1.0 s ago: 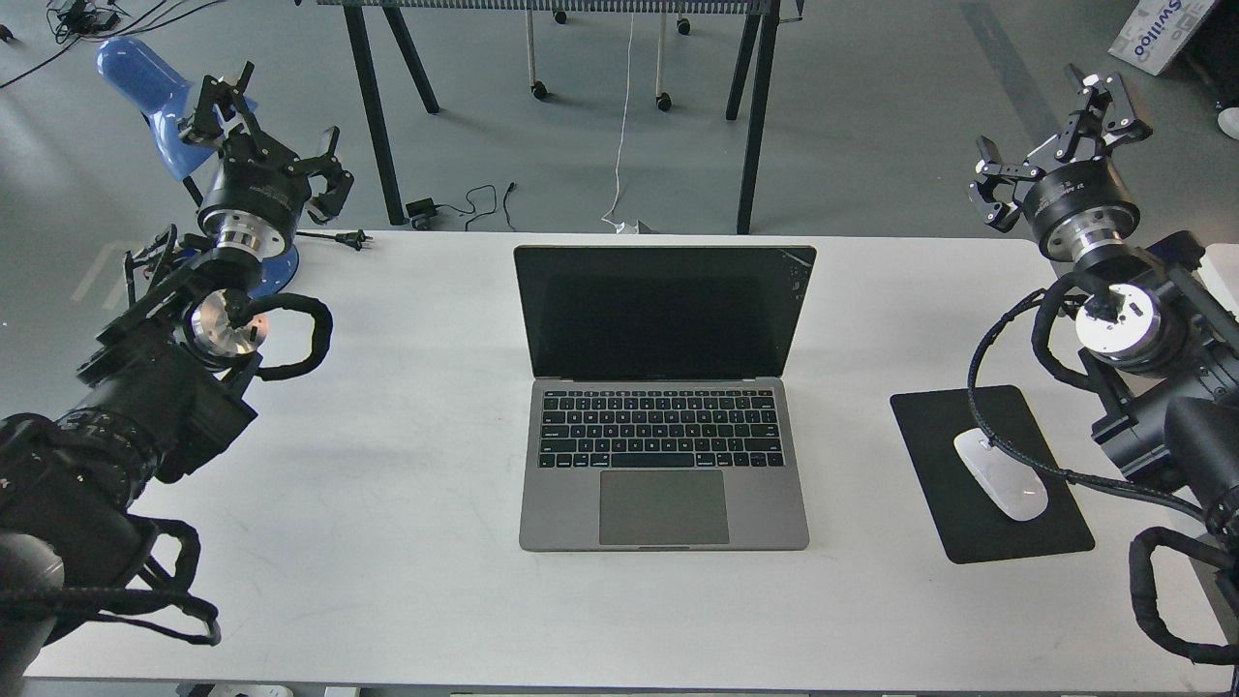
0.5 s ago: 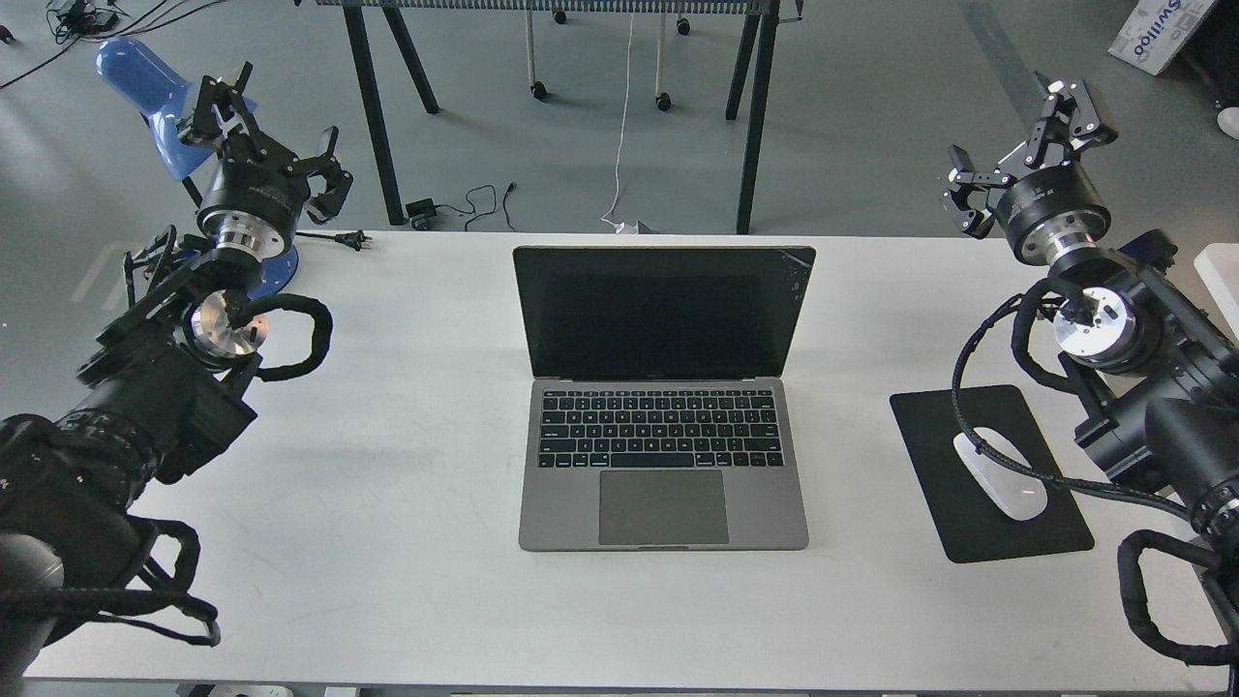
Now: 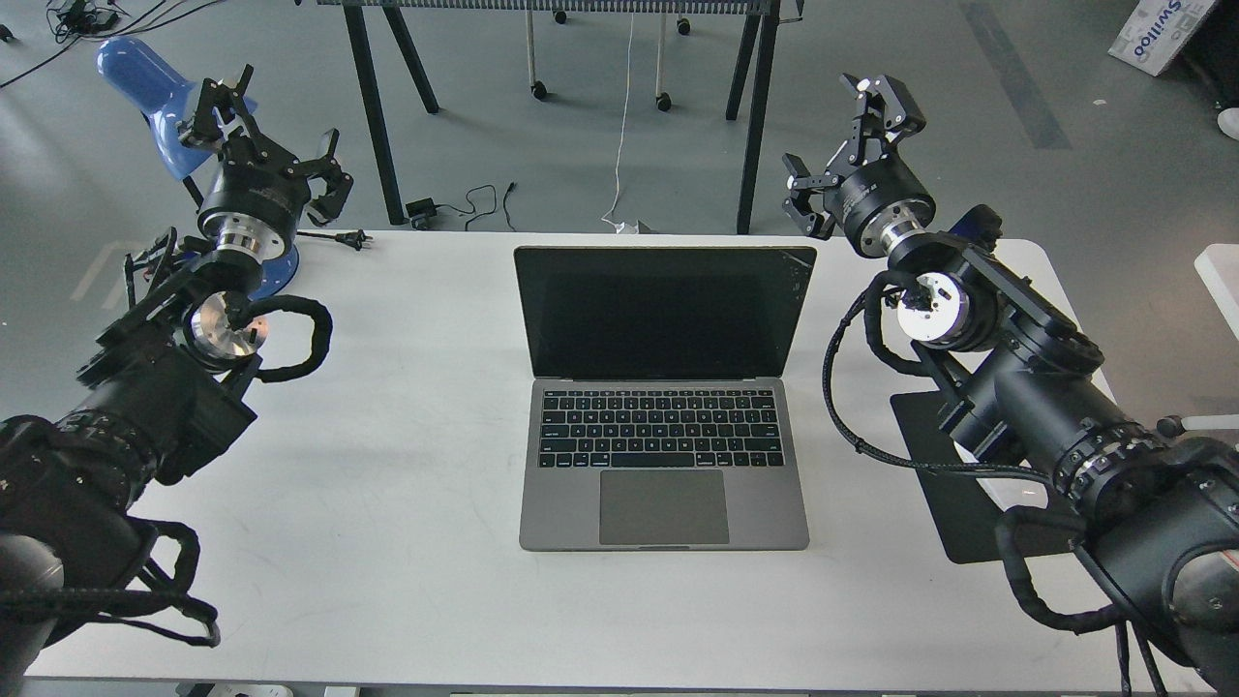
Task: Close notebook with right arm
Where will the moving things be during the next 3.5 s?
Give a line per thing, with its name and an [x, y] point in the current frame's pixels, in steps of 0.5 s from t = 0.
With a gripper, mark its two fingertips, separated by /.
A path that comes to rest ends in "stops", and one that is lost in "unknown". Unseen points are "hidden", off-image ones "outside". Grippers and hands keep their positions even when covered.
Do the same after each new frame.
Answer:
gray laptop: [664, 399] [664, 407] [664, 446] [664, 458] stops
robot's right gripper: [839, 78]/[786, 151] [776, 112]/[731, 186] [788, 180]/[747, 256] [744, 288]/[716, 362] [738, 367]/[718, 438] [737, 388]/[723, 458] [824, 242]/[781, 311] [1040, 89]/[950, 145]

